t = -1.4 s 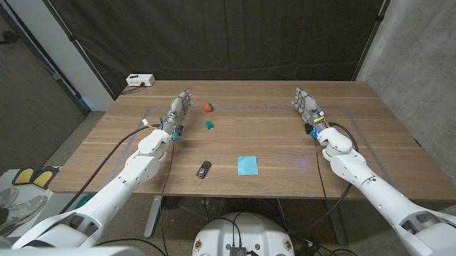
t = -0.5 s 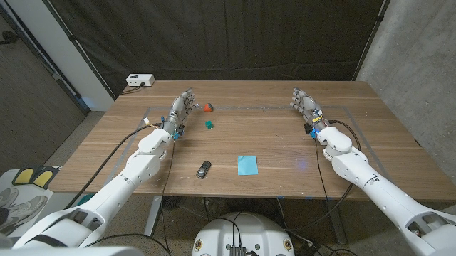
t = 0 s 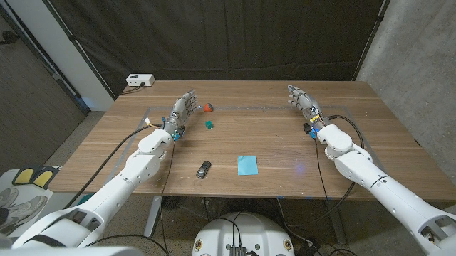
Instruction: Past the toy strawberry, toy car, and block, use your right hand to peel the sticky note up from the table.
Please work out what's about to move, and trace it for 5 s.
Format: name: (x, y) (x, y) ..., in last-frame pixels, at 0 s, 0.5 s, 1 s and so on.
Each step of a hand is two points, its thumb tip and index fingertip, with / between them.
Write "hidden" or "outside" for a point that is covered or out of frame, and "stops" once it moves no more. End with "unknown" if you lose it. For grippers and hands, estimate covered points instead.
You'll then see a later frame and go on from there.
left robot hand: (182, 99)/(193, 90) (183, 99)/(195, 91) (185, 100)/(197, 91) (186, 100)/(198, 92) (187, 100)/(199, 92) (188, 100)/(200, 92) stops
right robot hand: (299, 97)/(288, 87) (294, 98)/(283, 88) (289, 100)/(277, 89) (282, 103)/(272, 91) (273, 107)/(267, 95) (264, 111)/(261, 99) (258, 117)/(258, 103) (256, 122)/(256, 108) (254, 127)/(252, 114) (253, 132)/(250, 120) (252, 136)/(247, 126)

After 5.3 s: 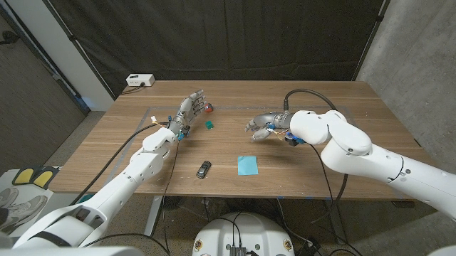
light blue sticky note: (247, 166) (247, 166) (247, 166) (247, 166) (247, 166) (247, 166) (247, 166) (247, 166) (246, 166) (246, 162) (245, 152)
right robot hand: (252, 139)/(246, 129) (250, 143)/(244, 135) (249, 148)/(243, 140) (248, 153)/(242, 145) (247, 156)/(240, 150) (245, 159)/(239, 154) (245, 159)/(239, 155) (244, 160)/(238, 156) (243, 160)/(238, 157) (242, 156)/(238, 153) (242, 147)/(238, 144)

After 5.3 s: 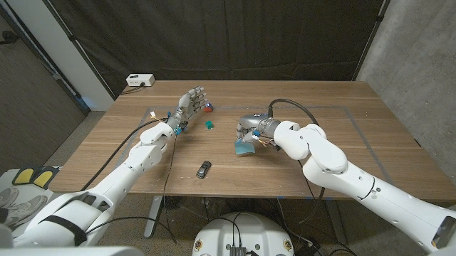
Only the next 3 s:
light blue sticky note: (244, 146) (244, 133) (247, 118) (256, 108) (266, 99) (276, 95) (288, 91)
right robot hand: (242, 141)/(239, 138) (243, 128)/(241, 125) (250, 115)/(246, 112) (261, 106)/(257, 102) (273, 98)/(270, 94) (282, 96)/(280, 92) (289, 94)/(290, 88)

